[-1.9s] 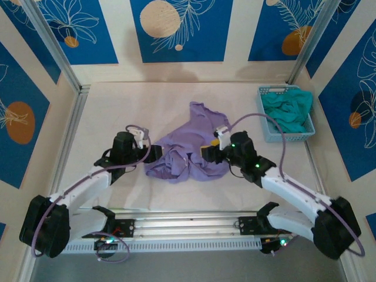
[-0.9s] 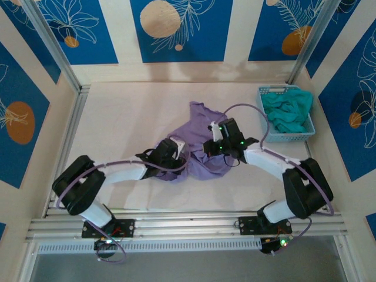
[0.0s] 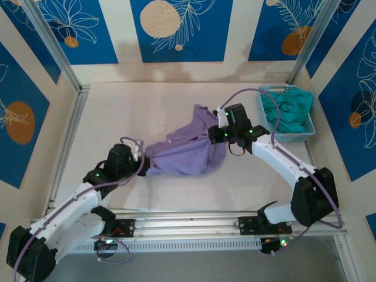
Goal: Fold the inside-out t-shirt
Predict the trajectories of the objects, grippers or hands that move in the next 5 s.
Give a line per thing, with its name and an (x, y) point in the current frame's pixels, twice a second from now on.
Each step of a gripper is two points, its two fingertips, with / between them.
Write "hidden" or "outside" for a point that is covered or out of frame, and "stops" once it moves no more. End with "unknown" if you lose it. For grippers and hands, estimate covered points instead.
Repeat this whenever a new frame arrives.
robot's left gripper: (149, 160)/(149, 160) (157, 157)/(169, 162) (172, 144)/(184, 149) (183, 141)/(194, 147) (173, 153)/(184, 158) (175, 163)/(184, 170) (175, 150)/(186, 158) (184, 141)/(184, 141) (173, 136)/(173, 136) stops
robot's right gripper: (209, 132)/(210, 132) (195, 137)/(196, 137) (198, 143)/(199, 143) (202, 143)/(202, 143) (204, 142)/(204, 142) (210, 152)/(211, 152) (211, 153)/(212, 153) (210, 143)/(211, 143) (204, 132)/(206, 131) (187, 157)/(197, 144) (190, 146)/(199, 138)

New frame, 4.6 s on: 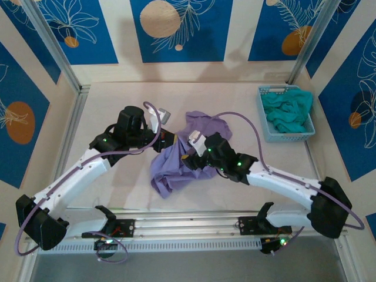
robot's left gripper: (176, 137)/(176, 137) (175, 136)/(175, 136) (166, 128)/(166, 128) (157, 125)/(168, 128) (181, 149)/(185, 152) (186, 149)/(188, 150) (185, 140)/(185, 140) (184, 135)/(184, 135) stops
robot's right gripper: (185, 155)/(196, 143) (191, 143)/(199, 136) (188, 141)/(188, 140) (191, 138)/(191, 138) (192, 139)/(192, 138) (193, 139)/(194, 139) (195, 132)/(198, 130) (196, 153)/(202, 145) (178, 155)/(181, 152) (187, 145)/(192, 140) (187, 144)/(192, 138)

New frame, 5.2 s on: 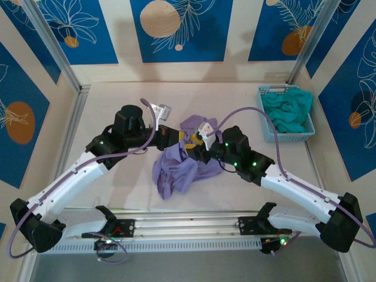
robot's left gripper: (183, 135)/(183, 135) (180, 133)/(180, 133) (174, 140)/(184, 146) (188, 143)/(188, 143) (185, 138)/(185, 138) (185, 139)/(185, 139) (183, 137)/(183, 137) (171, 132)/(176, 134) (168, 140)/(176, 145) (179, 139)/(181, 140) (170, 135)/(170, 135)
robot's right gripper: (185, 145)/(190, 138) (186, 140)/(187, 139) (192, 135)/(193, 135) (197, 133)/(198, 132) (204, 137)/(209, 134) (204, 138)/(208, 135) (200, 131)/(201, 131) (187, 126)/(187, 126) (181, 120)/(181, 120) (181, 120)/(181, 120) (187, 127)/(190, 125)

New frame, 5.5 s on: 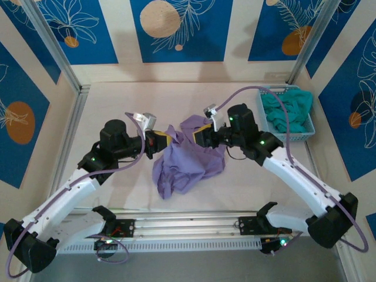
robot's left gripper: (171, 136)/(171, 136) (172, 140)/(172, 140) (164, 130)/(164, 130) (159, 134)/(159, 134) (156, 153)/(166, 156) (168, 148)/(176, 153) (185, 157)/(185, 157) (185, 159)/(185, 159) (186, 159)/(186, 159) (186, 159)/(186, 159) (180, 151)/(180, 151)
robot's right gripper: (193, 135)/(199, 131) (176, 138)/(181, 136) (196, 114)/(196, 113) (198, 122)/(198, 121) (188, 142)/(188, 142) (187, 141)/(187, 141) (196, 142)/(196, 142) (199, 154)/(202, 151) (199, 157)/(204, 152) (196, 151)/(198, 148) (192, 148)/(192, 148)

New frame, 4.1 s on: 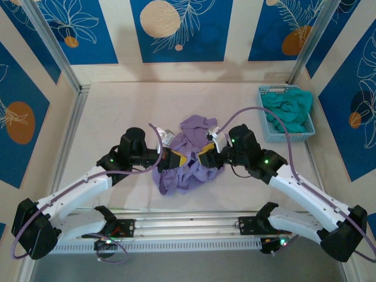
robot's left gripper: (186, 159)/(186, 159) (186, 159)/(186, 159) (177, 149)/(178, 150) (156, 155)/(167, 160) (159, 163)/(169, 169) (177, 162)/(177, 162) (186, 159)/(186, 159) (177, 145)/(177, 145) (159, 151)/(167, 152) (169, 152)/(177, 157) (175, 152)/(182, 156)
robot's right gripper: (198, 155)/(203, 150) (196, 149)/(197, 148) (190, 149)/(190, 149) (180, 144)/(180, 143) (178, 142)/(178, 142) (190, 140)/(191, 139) (198, 150)/(198, 150) (190, 151)/(190, 151) (190, 151)/(190, 151) (190, 149)/(190, 149) (191, 147)/(191, 147)

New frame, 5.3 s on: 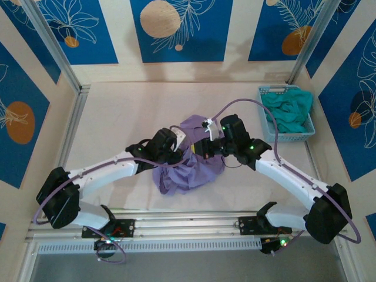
robot's left gripper: (179, 152)/(180, 153) (172, 142)/(172, 142) (164, 151)/(164, 151) (164, 153)/(164, 153) (164, 162)/(164, 162) (163, 159)/(163, 159) (162, 158)/(162, 158) (170, 156)/(170, 156) (163, 165)/(166, 166) (163, 168)/(168, 169) (166, 170)/(166, 170)
robot's right gripper: (192, 147)/(192, 147) (200, 143)/(201, 143) (203, 139)/(203, 139) (209, 136)/(209, 136) (202, 139)/(202, 139) (176, 175)/(180, 170) (182, 166)/(182, 166) (196, 146)/(196, 146) (183, 154)/(183, 154) (182, 156)/(182, 155) (190, 152)/(190, 152)

